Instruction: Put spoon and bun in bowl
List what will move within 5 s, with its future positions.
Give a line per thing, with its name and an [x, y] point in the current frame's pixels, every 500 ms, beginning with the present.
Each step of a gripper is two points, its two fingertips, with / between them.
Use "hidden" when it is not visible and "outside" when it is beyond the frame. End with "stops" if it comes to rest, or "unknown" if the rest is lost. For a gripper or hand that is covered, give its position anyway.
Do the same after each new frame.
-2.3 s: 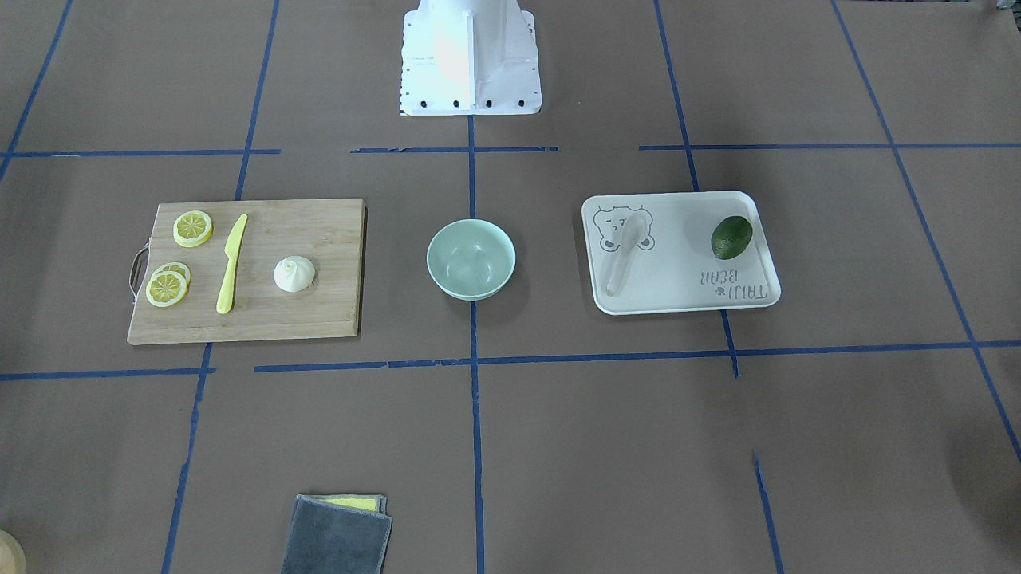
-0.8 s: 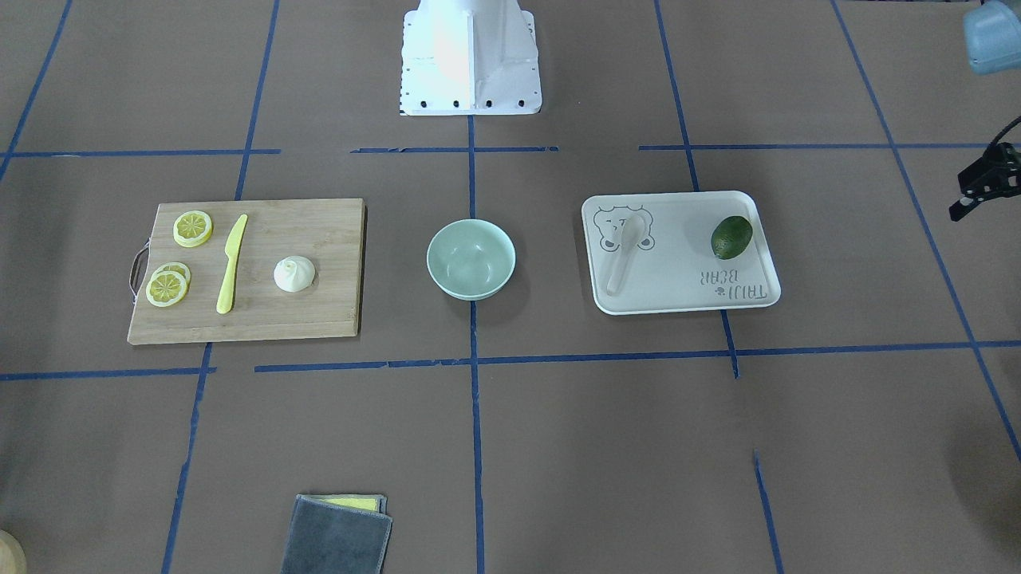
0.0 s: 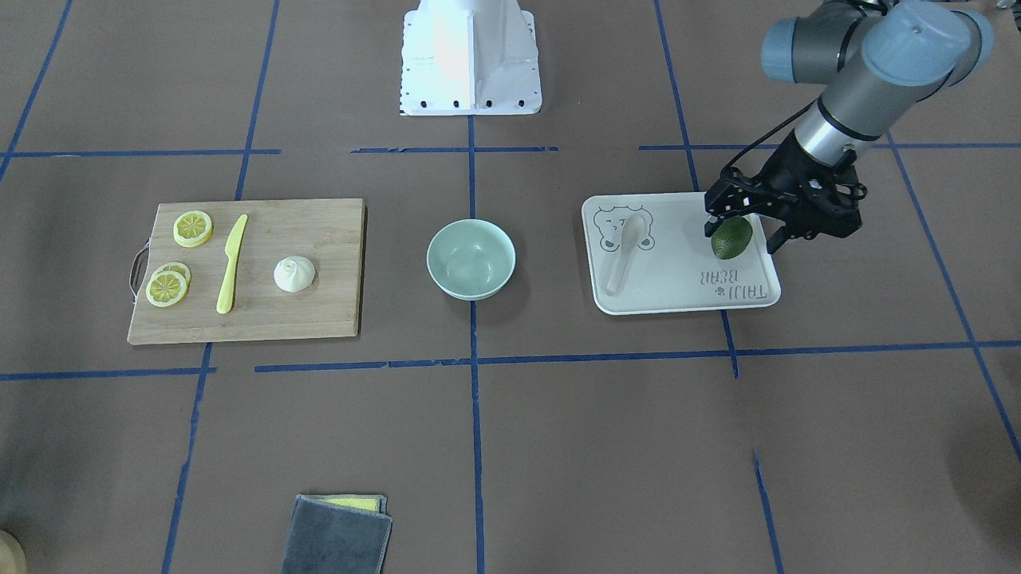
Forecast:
white spoon: [625, 252] [625, 252] [625, 252] [625, 252] [625, 252] [625, 252] [625, 252] [635, 254] [648, 258] [635, 259] [614, 260]
robot's left gripper: [769, 250]/[712, 234] [695, 256]/[641, 245] [668, 258]/[616, 250] [650, 262]/[603, 255] [644, 262]/[603, 256] [640, 262]/[605, 257] [635, 262]/[608, 258] [626, 260]/[616, 259] [643, 261]/[632, 260] [642, 259]/[631, 258] [627, 257]/[616, 256]
robot's right gripper: outside outside [49, 262]/outside [85, 262]/[24, 265] [140, 259]/[79, 260] [170, 254]/[109, 255] [185, 253]/[123, 254] [207, 253]/[146, 253] [261, 253]/[200, 253] [311, 266]/[252, 266] [327, 280]/[272, 279]

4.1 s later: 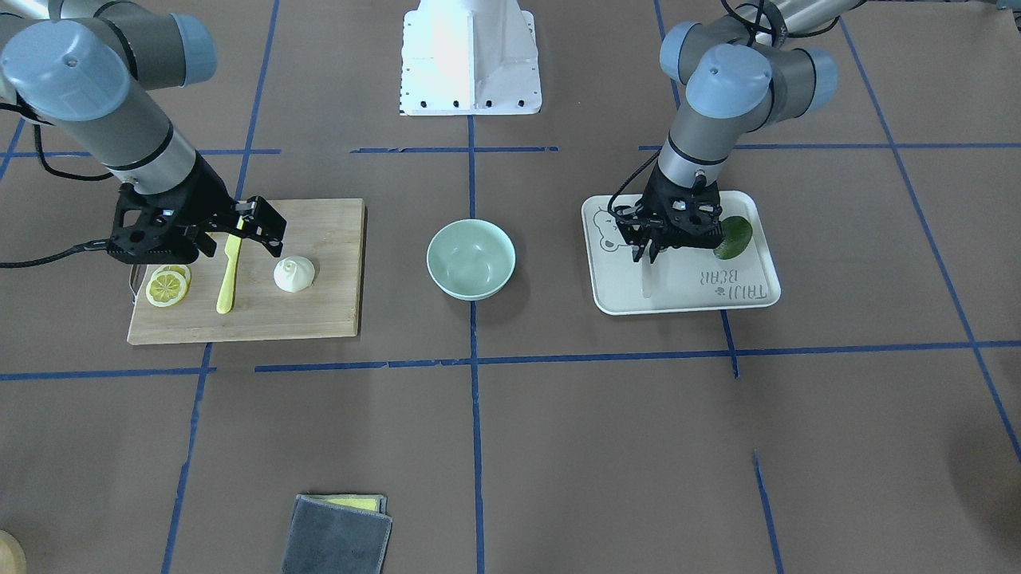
white spoon: [651, 258] [630, 259] [610, 260] [589, 261] [544, 262] [513, 265] [500, 269] [489, 274] [478, 278] stops
white bun: [294, 273] [296, 273] [299, 273] [301, 273] [298, 269] [293, 266] [289, 266] [290, 266] [292, 266] [330, 256] [394, 245]
robot's left gripper: [648, 260]/[637, 259] [637, 258]/[626, 257] [625, 257]/[614, 256] [594, 261]/[583, 261] [542, 260]/[531, 260] [508, 261]/[497, 260] [500, 267]/[489, 267] [485, 272]/[473, 272] [505, 268]/[455, 266] [543, 270]/[489, 267] [656, 271]/[597, 268]
robot's right gripper: [276, 253]/[215, 253] [317, 271]/[260, 271] [327, 280]/[272, 279] [315, 277]/[285, 277] [304, 273]/[296, 273] [292, 268]/[286, 268] [289, 269]/[284, 268] [288, 269]/[283, 269] [290, 268]/[284, 268] [323, 263]/[317, 263] [397, 243]/[391, 244]

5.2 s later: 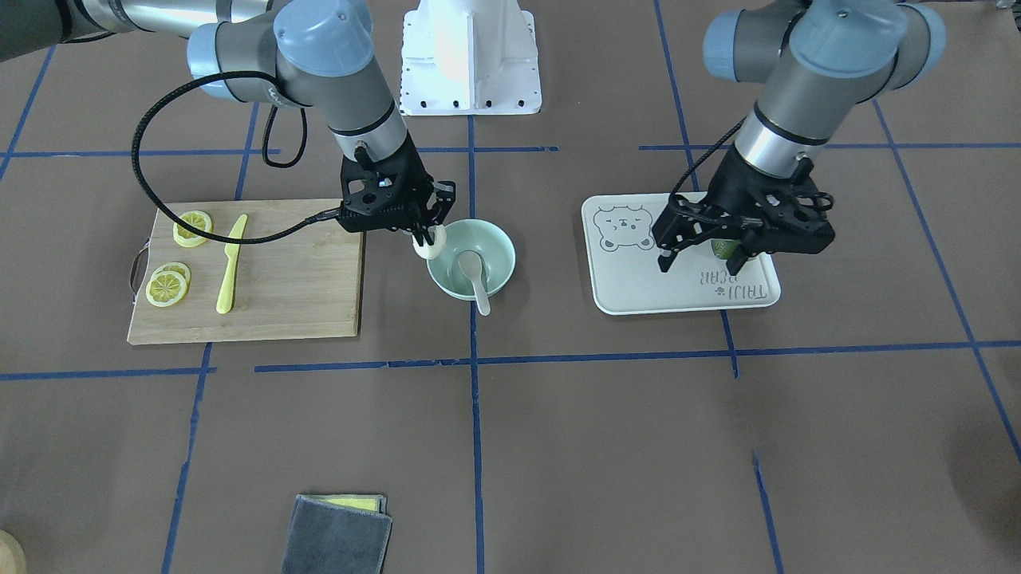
white bun: [429, 241] [444, 254] [459, 268] stops
robot's left gripper: [724, 272]/[662, 268] [864, 276]/[793, 272] [1006, 267]/[924, 261] outside outside outside outside outside outside outside outside
robot's right gripper: [428, 243]/[423, 244] [463, 242]/[457, 243] [486, 236]/[450, 241] [467, 222]/[406, 230] [330, 222]/[261, 232] [107, 244]/[27, 259] outside outside stops

